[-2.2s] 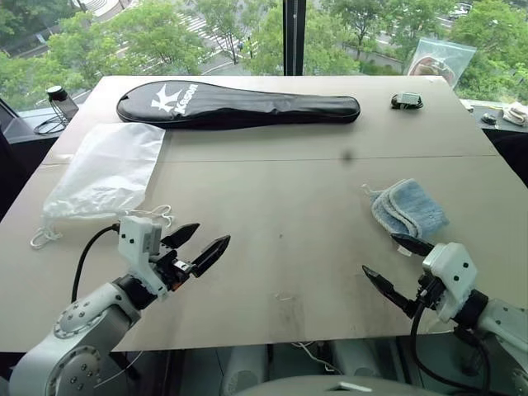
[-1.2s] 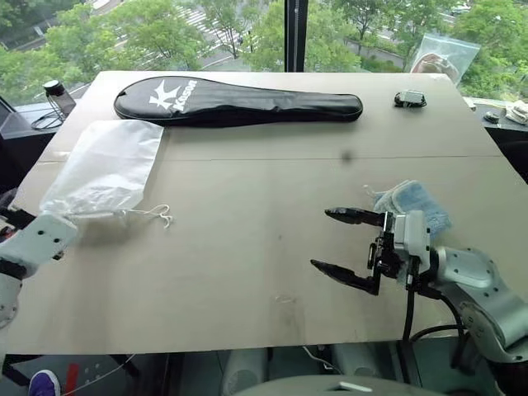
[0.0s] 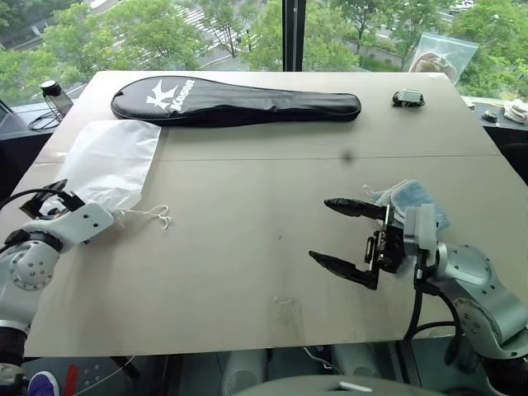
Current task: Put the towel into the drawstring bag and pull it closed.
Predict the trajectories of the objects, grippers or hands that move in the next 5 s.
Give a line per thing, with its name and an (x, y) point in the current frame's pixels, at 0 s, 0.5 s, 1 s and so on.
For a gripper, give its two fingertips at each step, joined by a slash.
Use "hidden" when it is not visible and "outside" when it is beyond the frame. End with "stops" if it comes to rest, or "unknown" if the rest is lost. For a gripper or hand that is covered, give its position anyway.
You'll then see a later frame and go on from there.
white drawstring bag: (106, 171) (131, 168) (181, 170) (249, 172) (262, 163) (269, 155) (280, 157) (277, 160) (287, 160) (299, 159) (305, 148)
blue towel: (409, 211) (409, 211) (409, 211) (407, 210) (396, 208) (376, 209) (337, 225) (336, 232) (323, 226) (308, 219) (303, 207)
left gripper: (68, 179)/(64, 190) (112, 192)/(112, 196) (184, 202)/(186, 203) (257, 191)/(258, 193) (273, 181)/(274, 184) (273, 173)/(276, 177) (267, 169)/(280, 181) (250, 174)/(263, 186) (264, 176)/(272, 185) (281, 178)/(286, 183) (294, 182)/(296, 184)
right gripper: (323, 201)/(309, 252) (336, 191)/(315, 235) (372, 185)/(344, 216) (417, 193)/(391, 210) (411, 206)/(399, 213) (385, 210)/(382, 213) (343, 222)/(341, 224) (341, 230)/(340, 232) (329, 224)/(327, 227) (316, 217)/(314, 220) (310, 207)/(308, 210)

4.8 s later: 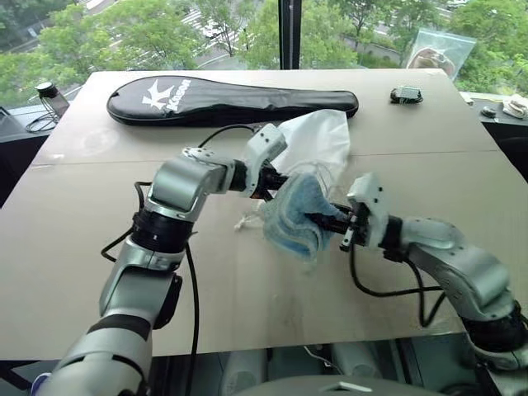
white drawstring bag: (307, 159) (300, 126) (284, 112) (287, 122) (272, 145) (278, 173) (277, 171) (281, 171) stops
blue towel: (299, 215) (310, 191) (314, 165) (312, 158) (295, 180) (295, 204) (294, 203) (297, 201) stops
left gripper: (293, 179)/(295, 181) (297, 187)/(299, 189) (316, 185)/(318, 188) (302, 199)/(303, 202) (318, 201)/(318, 203) (286, 200)/(287, 201) (289, 193)/(290, 195) (285, 193)/(286, 195) stops
right gripper: (307, 213)/(304, 216) (317, 195)/(315, 198) (322, 174)/(319, 177) (324, 168)/(321, 172) (308, 183)/(303, 190) (314, 190)/(293, 206) (312, 193)/(296, 203) (333, 197)/(319, 210) (351, 192)/(333, 205) (351, 185)/(332, 197) (343, 185)/(332, 192)

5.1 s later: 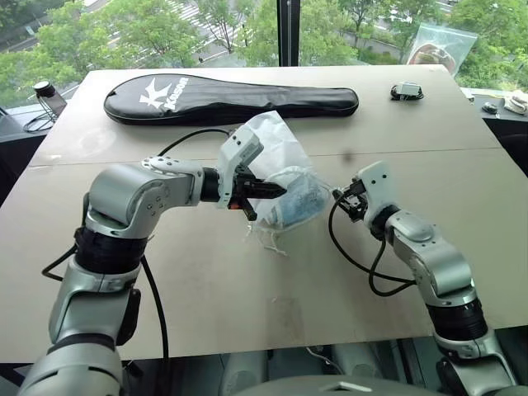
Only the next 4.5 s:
white drawstring bag: (281, 172) (276, 169) (270, 165) (278, 156) (281, 127) (285, 97) (286, 116) (302, 122) (310, 137) (309, 196)
blue towel: (297, 200) (297, 198) (296, 194) (304, 184) (294, 148) (284, 113) (290, 157) (301, 146) (308, 152) (306, 199)
left gripper: (286, 190)/(287, 191) (273, 191)/(278, 198) (257, 192)/(267, 205) (237, 210)/(245, 223) (196, 128)/(202, 136) (155, 45)/(159, 49) (140, 51)/(144, 54) (161, 99)/(165, 102) (237, 181)/(246, 189) (209, 219)/(235, 241)
right gripper: (341, 186)/(332, 191) (344, 176)/(341, 180) (354, 165)/(351, 168) (364, 145)/(360, 148) (400, 79)/(397, 82) (437, 13)/(433, 16) (461, 43)/(457, 45) (497, 69)/(493, 72) (392, 193)/(383, 201) (418, 228)/(386, 250)

